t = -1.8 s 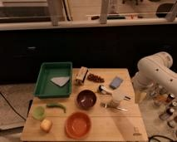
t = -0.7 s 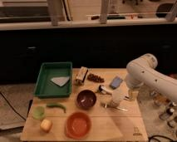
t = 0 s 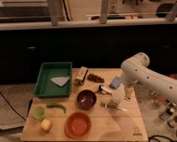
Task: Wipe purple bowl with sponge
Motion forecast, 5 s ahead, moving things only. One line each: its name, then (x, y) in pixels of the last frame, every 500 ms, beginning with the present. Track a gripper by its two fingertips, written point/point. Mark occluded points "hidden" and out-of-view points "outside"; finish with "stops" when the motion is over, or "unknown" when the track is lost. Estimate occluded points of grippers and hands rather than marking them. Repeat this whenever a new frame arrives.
robot's right gripper: (126, 96)/(119, 78) (124, 93)/(117, 76) (123, 92)/(117, 75) (123, 91)/(118, 74) (123, 90)/(119, 73) (124, 89)/(120, 73) (125, 89)/(120, 73) stops

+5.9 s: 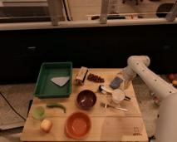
blue sponge: (116, 83) (116, 83) (116, 83) (116, 83) (117, 84) (117, 85) (115, 85) (114, 86) (112, 87) (111, 88) (109, 88)
robot's right gripper: (125, 88)/(118, 74) (122, 87)/(113, 73) (121, 88)/(111, 76) (119, 89)/(111, 79) (117, 85)/(115, 83) (118, 85)/(118, 84) (119, 80)/(118, 79) (119, 76)/(118, 75) (117, 77)/(117, 76) (115, 78)/(114, 77) (113, 79)/(112, 78)

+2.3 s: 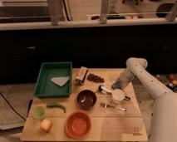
blue sponge: (118, 84) (116, 85) (115, 86) (113, 86) (111, 87) (110, 88) (108, 89) (107, 89) (105, 90) (104, 91) (102, 92)
robot's right gripper: (118, 85)/(117, 84) (118, 82)/(118, 81) (119, 77)/(118, 76) (118, 77)/(117, 76) (116, 77)/(115, 77) (114, 78)/(113, 77) (112, 80)/(111, 79) (110, 81)/(109, 81) (107, 84)/(106, 83) (104, 87)/(103, 86) (101, 89)/(100, 88)

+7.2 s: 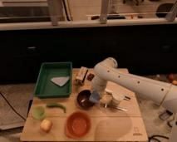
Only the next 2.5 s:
blue sponge: (95, 96) (94, 96) (93, 96) (88, 95) (82, 97) (82, 102)
robot's right gripper: (93, 94)/(92, 93) (92, 94)/(91, 93) (91, 93)/(90, 93) (86, 92)/(85, 92) (79, 94)/(78, 94) (79, 101)/(78, 101)

